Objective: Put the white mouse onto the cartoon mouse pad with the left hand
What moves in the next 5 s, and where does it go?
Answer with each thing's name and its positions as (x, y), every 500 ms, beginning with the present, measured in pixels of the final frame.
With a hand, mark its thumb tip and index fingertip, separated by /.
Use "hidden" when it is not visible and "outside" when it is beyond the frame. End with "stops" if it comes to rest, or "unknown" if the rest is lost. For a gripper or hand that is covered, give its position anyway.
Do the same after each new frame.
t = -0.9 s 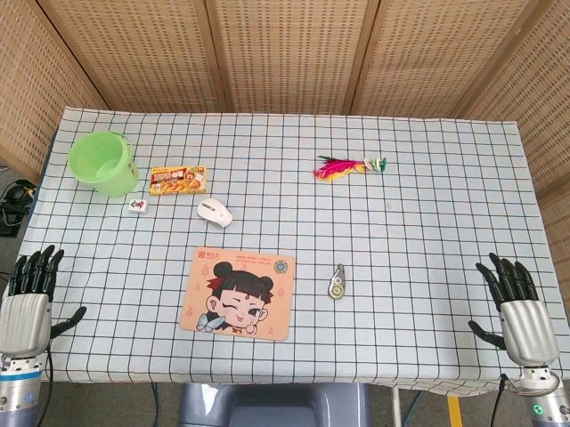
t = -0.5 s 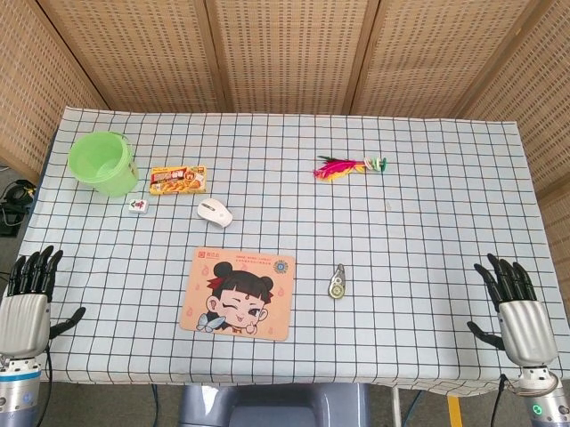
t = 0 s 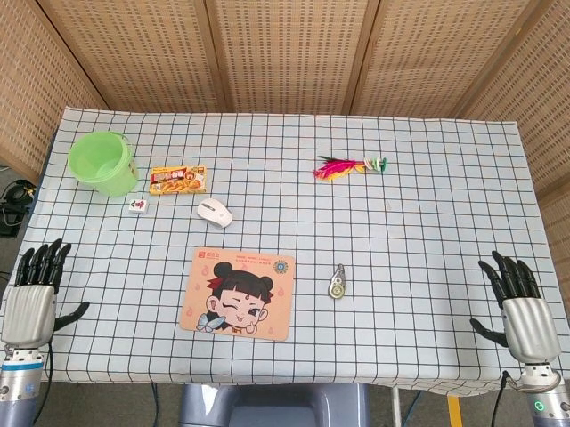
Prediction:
white computer mouse: (215, 213) (215, 213) (215, 213) (215, 213) (215, 213) (215, 213) (214, 213) (230, 216) (240, 264) (238, 292) (232, 299)
left robot hand: (87, 303)/(69, 245) (124, 262)/(129, 212) (156, 232)/(172, 189) (183, 227)/(203, 190) (197, 227)/(217, 193) (208, 228)/(226, 202) (208, 228)/(226, 207) (224, 230)/(243, 206) (227, 273)/(257, 255) (227, 299)/(257, 290) (221, 305)/(249, 300)
right robot hand: (472, 321)/(480, 262) (477, 318)/(488, 259) (484, 314)/(499, 256) (493, 310)/(509, 251) (494, 309)/(511, 251) stops

